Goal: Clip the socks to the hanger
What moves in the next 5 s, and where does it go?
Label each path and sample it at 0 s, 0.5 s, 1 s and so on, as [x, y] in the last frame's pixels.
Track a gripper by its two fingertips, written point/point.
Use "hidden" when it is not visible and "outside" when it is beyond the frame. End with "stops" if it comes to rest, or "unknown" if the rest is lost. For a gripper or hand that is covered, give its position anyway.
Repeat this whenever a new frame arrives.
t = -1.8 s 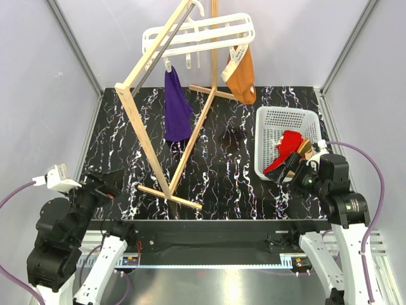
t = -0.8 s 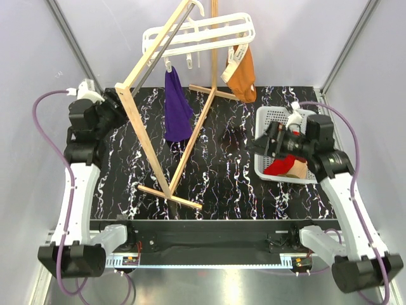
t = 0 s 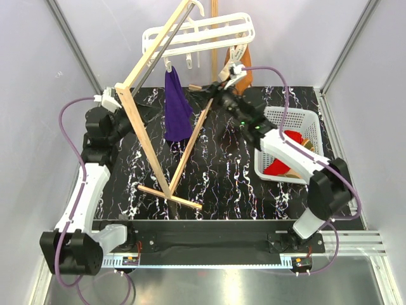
purple sock: [177, 108] [177, 108] [177, 108] [177, 108] [177, 108] [177, 108] [179, 107] [180, 107] [181, 114] [179, 117] [178, 117]
robot's left gripper: [154, 115]/[160, 109] [156, 119]/[162, 113] [158, 119]/[165, 114] [159, 119]/[165, 113] [162, 119]/[168, 114] [163, 120]/[169, 114] [165, 116]/[171, 111] [169, 93]/[173, 90] [180, 69]/[183, 67] [182, 72]/[187, 66] [185, 69]/[191, 64]
robot's right gripper: [191, 92]/[202, 87] [186, 82]/[199, 78] [185, 74]/[197, 70] [183, 70]/[196, 65] [185, 69]/[194, 66] [185, 66]/[197, 62] [189, 65]/[191, 64] [186, 64]/[188, 64] [190, 74]/[192, 73] [190, 77]/[192, 77] [189, 79]/[191, 79]

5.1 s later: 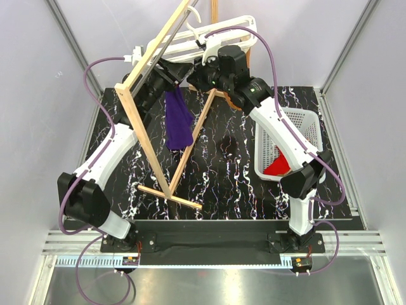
beige striped sock: [300, 159] [300, 159] [300, 159] [300, 159] [300, 160] [299, 159] [298, 144] [296, 149] [294, 155] stops
orange sock: [235, 79] [237, 75] [234, 76] [239, 75] [235, 75] [240, 75] [236, 75] [237, 75] [239, 74] [243, 74] [237, 74]
robot's right gripper: [189, 79]/[191, 79] [190, 91]/[204, 84] [266, 122]/[284, 126] [302, 146]/[310, 152] [300, 148]/[307, 153] [302, 144]/[302, 144] [296, 122]/[296, 122] [291, 152]/[291, 152] [294, 147]/[302, 153] [288, 140]/[296, 144] [289, 150]/[292, 151]

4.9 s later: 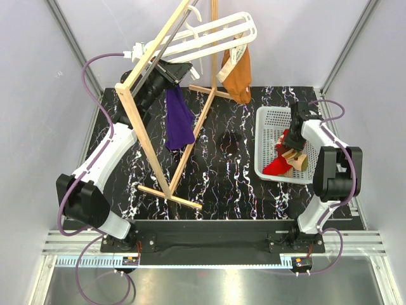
beige striped sock: [294, 156] [294, 156] [280, 138] [243, 123] [212, 111] [207, 111] [208, 113] [203, 112] [199, 110] [196, 111] [189, 108]
orange sock: [236, 74] [243, 74] [238, 75] [242, 75] [242, 74] [244, 76] [243, 76] [244, 78] [243, 76] [243, 76] [226, 71]
robot's left gripper: [190, 65]/[190, 65] [190, 65]/[190, 65] [192, 65]/[192, 65] [193, 65]/[193, 65] [193, 65]/[193, 65] [193, 66]/[193, 66] [193, 66]/[193, 66] [193, 66]/[193, 65] [191, 68]/[192, 65] [191, 79]/[195, 73] [174, 87]/[180, 82]
robot's right gripper: [288, 149]/[293, 151] [291, 150]/[291, 150] [270, 121]/[270, 121] [230, 98]/[230, 98] [216, 89]/[216, 89] [210, 88]/[210, 88] [207, 89]/[207, 89] [202, 86]/[202, 86] [199, 86]/[199, 86] [198, 88]/[203, 91] [224, 102]/[234, 104]

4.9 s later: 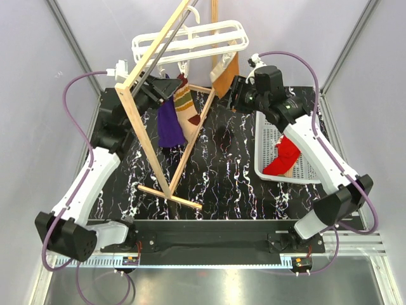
white clip hanger: [190, 43] [195, 40] [196, 40] [195, 40] [195, 40] [189, 44] [183, 47] stops
beige striped sock: [187, 109] [200, 96] [198, 105] [197, 104] [197, 103] [188, 103] [181, 104] stops
purple sock: [170, 116] [182, 116] [178, 119] [175, 115] [178, 114] [169, 109] [163, 105] [163, 111] stops
orange sock: [225, 71] [234, 66] [229, 76] [244, 78] [233, 78] [230, 94] [227, 108] [238, 111] [228, 107] [229, 105] [230, 103]
robot's left gripper: [175, 86]/[180, 80] [181, 92]/[185, 88] [203, 89]/[207, 86] [207, 85]/[212, 82] [197, 76]/[201, 73] [200, 76]/[203, 73] [205, 78]/[210, 76] [209, 81]/[216, 80] [215, 79]/[216, 79] stops
robot's right gripper: [220, 102]/[230, 105] [243, 79]/[259, 82] [231, 62]/[245, 58] [228, 58]/[237, 55] [220, 63]/[222, 62] [210, 82]/[211, 81] [209, 89]/[210, 88] [210, 90]/[212, 90] [211, 91]/[213, 91] [223, 102]/[239, 99] [285, 124]/[299, 129]

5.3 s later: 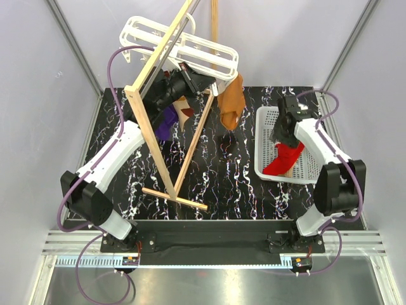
red Santa sock: [289, 143] [289, 144] [288, 145] [290, 138] [295, 124] [278, 142] [275, 151] [275, 151] [275, 152] [275, 151] [272, 142]
robot's right gripper: [277, 142]/[289, 147] [278, 158]/[289, 162] [284, 149]/[284, 149] [294, 125]/[294, 125] [298, 100]/[298, 100] [276, 151]/[276, 151] [276, 131]/[288, 136] [276, 131]/[283, 135] [275, 133]/[281, 137] [278, 137]/[278, 137] [278, 122]/[278, 122]

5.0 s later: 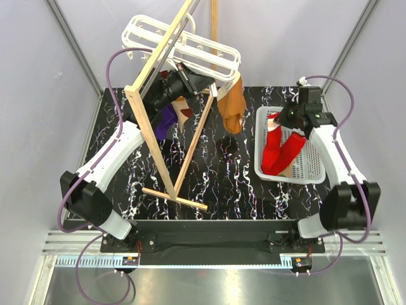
white clip hanger: [181, 48] [181, 48] [181, 48] [181, 48] [182, 48] [188, 49] [194, 50] [198, 51] [193, 51] [193, 51] [189, 55]
red Santa sock: [272, 141] [244, 132] [217, 125] [213, 122] [214, 118] [214, 117] [212, 114] [208, 106] [217, 113] [211, 104] [185, 112]
orange sock: [232, 104] [232, 104] [232, 105] [233, 110] [232, 108] [239, 111] [242, 113] [233, 106] [246, 110] [230, 106] [206, 132]
robot's left gripper: [212, 79]/[212, 79] [212, 79]/[212, 79] [212, 79]/[212, 79] [212, 79]/[212, 79] [212, 79]/[212, 79] [209, 81]/[214, 78] [203, 88]/[210, 84] [191, 86]/[198, 81] [185, 88]/[194, 83] [180, 85]/[188, 81] [175, 79]/[183, 74]
robot's right gripper: [276, 121]/[276, 121] [230, 120]/[230, 120] [219, 110]/[219, 110] [216, 104]/[216, 104] [214, 100]/[214, 100] [214, 100]/[214, 100] [212, 100]/[217, 100] [234, 104]/[250, 103] [241, 106]/[259, 108] [233, 108]/[233, 108] [194, 139]/[195, 139]

